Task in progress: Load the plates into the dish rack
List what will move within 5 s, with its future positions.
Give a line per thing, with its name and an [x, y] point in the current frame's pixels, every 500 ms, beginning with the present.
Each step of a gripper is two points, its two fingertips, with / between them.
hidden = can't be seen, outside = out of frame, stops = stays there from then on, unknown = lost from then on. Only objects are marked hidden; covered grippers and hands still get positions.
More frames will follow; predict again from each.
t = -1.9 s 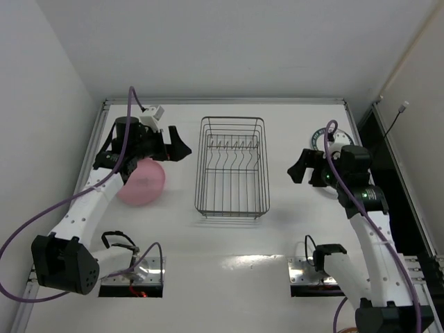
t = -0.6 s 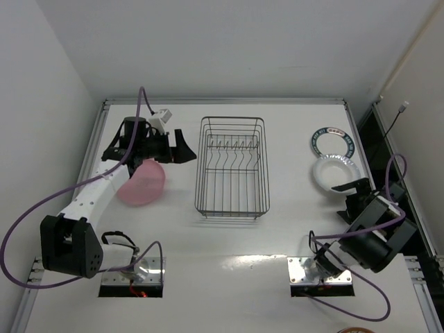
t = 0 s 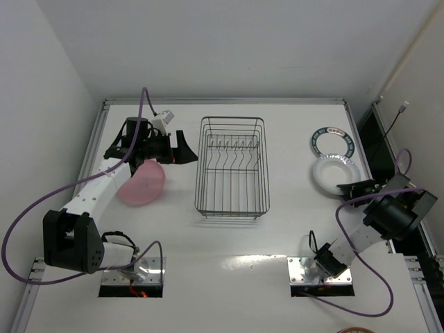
white fluted plate: [336, 174] [330, 180] [336, 164] [303, 133] [280, 130] [266, 133] [260, 136] [256, 142] [252, 146] stops
robot's right gripper: [338, 186]/[338, 189] [334, 193]/[334, 194] [342, 180]/[343, 181] [316, 141]/[317, 141] [287, 143]/[288, 143] [276, 136]/[277, 136] [268, 138]/[269, 139] [262, 144]/[265, 144] [244, 145]/[256, 147] [251, 149]/[255, 149] [245, 143]/[264, 149]

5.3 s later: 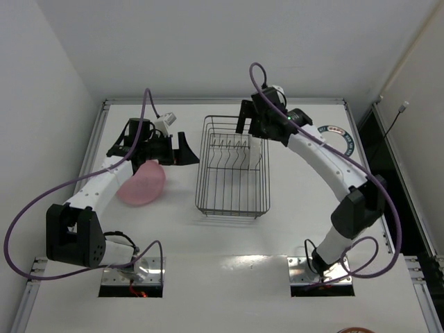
green-rimmed plate: [332, 143] [332, 143] [332, 143] [332, 143] [332, 142] [330, 139] [330, 124] [305, 105] [263, 105] [245, 113] [236, 127]
robot's left gripper: [183, 160]/[198, 161] [176, 159]/[194, 159] [173, 159]/[192, 159] [174, 159]/[192, 159] [174, 159]/[192, 159] [173, 159]/[192, 158] [173, 159]/[191, 158] [172, 158]/[190, 158] [172, 158]/[190, 158] [171, 159]/[190, 158] [169, 161]/[188, 159]
robot's right gripper: [240, 128]/[265, 134] [322, 134]/[342, 149] [334, 145]/[343, 164] [328, 157]/[335, 176] [331, 150]/[333, 164] [334, 153]/[334, 153] [338, 151]/[338, 151] [323, 115]/[323, 115] [270, 119]/[270, 119] [257, 116]/[257, 116] [250, 129]/[250, 129]

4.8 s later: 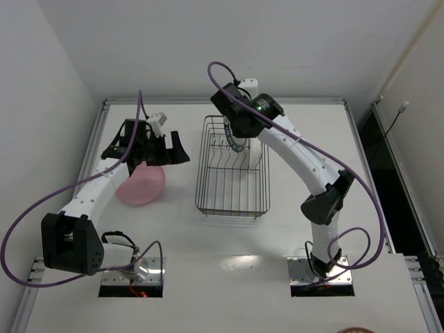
green-rimmed plate: [236, 127] [236, 127] [237, 137] [239, 137] [243, 135] [243, 134] [243, 129] [242, 126] [247, 120] [248, 122] [248, 127]
robot's left gripper: [169, 160]/[188, 159] [168, 162]/[188, 160] [168, 162]/[188, 160] [168, 162]/[188, 160] [168, 162]/[188, 160] [169, 162]/[188, 160] [180, 164]/[196, 163] [180, 154]/[190, 151] [190, 161]/[201, 159] [200, 166]/[203, 166] [201, 169]/[201, 169]
robot's right gripper: [248, 130]/[248, 130] [245, 131]/[245, 131] [244, 140]/[244, 140] [247, 142]/[247, 142] [252, 139]/[252, 139] [253, 139]/[253, 139] [251, 133]/[251, 133] [251, 129]/[251, 129] [258, 125]/[258, 125] [259, 126]/[259, 126] [259, 129]/[259, 129]

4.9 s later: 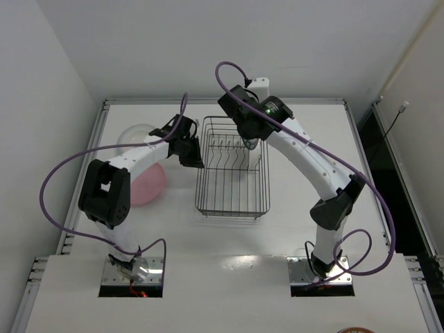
green-rimmed plate: [250, 125] [241, 132] [239, 137] [238, 143] [238, 148] stops
robot's left gripper: [203, 167]/[203, 167] [199, 171]/[199, 171] [201, 173]/[201, 173] [201, 174]/[202, 174] [202, 175]/[202, 175] [201, 174]/[206, 173] [196, 166]/[214, 162] [158, 134]/[182, 128] [142, 143]/[165, 138] [146, 145]/[167, 144] [147, 144]/[163, 145]
robot's right gripper: [260, 128]/[260, 128] [250, 134]/[250, 134] [244, 138]/[244, 138] [243, 144]/[243, 144] [239, 152]/[239, 152] [235, 148]/[245, 147] [237, 125]/[255, 125] [215, 146]/[232, 141] [211, 162]/[226, 156] [215, 160]/[230, 154] [223, 157]/[237, 152]

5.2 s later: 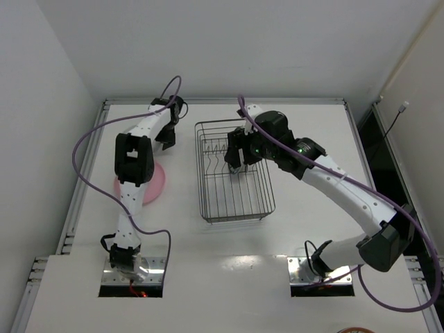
white deep plate: [139, 142] [137, 140] [146, 136] [165, 127] [183, 111] [233, 141] [234, 145] [235, 141] [234, 139] [232, 143] [230, 147]
robot's left gripper: [149, 147]/[161, 149] [149, 145]/[150, 145] [156, 135]/[156, 135] [168, 120]/[168, 120] [181, 99]/[181, 99] [231, 128]/[231, 128] [229, 135]/[229, 135] [233, 125]/[233, 125] [230, 123]/[230, 123] [226, 136]/[226, 136] [231, 138]/[231, 138]
robot's right gripper: [226, 157]/[241, 152] [230, 158]/[245, 152] [230, 157]/[245, 152] [233, 158]/[248, 154] [255, 166]/[271, 164] [272, 176]/[287, 175] [274, 181]/[289, 182] [275, 180]/[289, 181] [276, 181]/[289, 182] [276, 184]/[289, 185] [275, 186]/[288, 187]

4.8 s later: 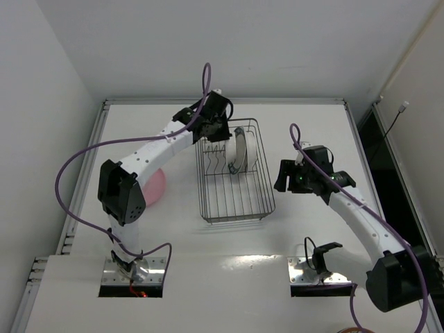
pink plate: [140, 185] [140, 185] [140, 185] [140, 185] [140, 185] [140, 185] [140, 185] [140, 185] [140, 185] [141, 185] [161, 153]
robot's left gripper: [229, 138]/[229, 138] [231, 139]/[231, 139] [229, 141]/[229, 141] [229, 146]/[229, 146] [221, 148]/[246, 147] [227, 120]/[254, 120] [156, 137]/[184, 131] [142, 166]/[166, 160] [153, 178]/[176, 176] [167, 180]/[168, 180] [174, 159]/[174, 159]
robot's right gripper: [275, 186]/[289, 187] [275, 186]/[288, 187] [275, 187]/[288, 188] [273, 190]/[286, 190] [273, 189]/[285, 190] [272, 188]/[284, 188] [271, 188]/[283, 188] [270, 192]/[282, 193] stops

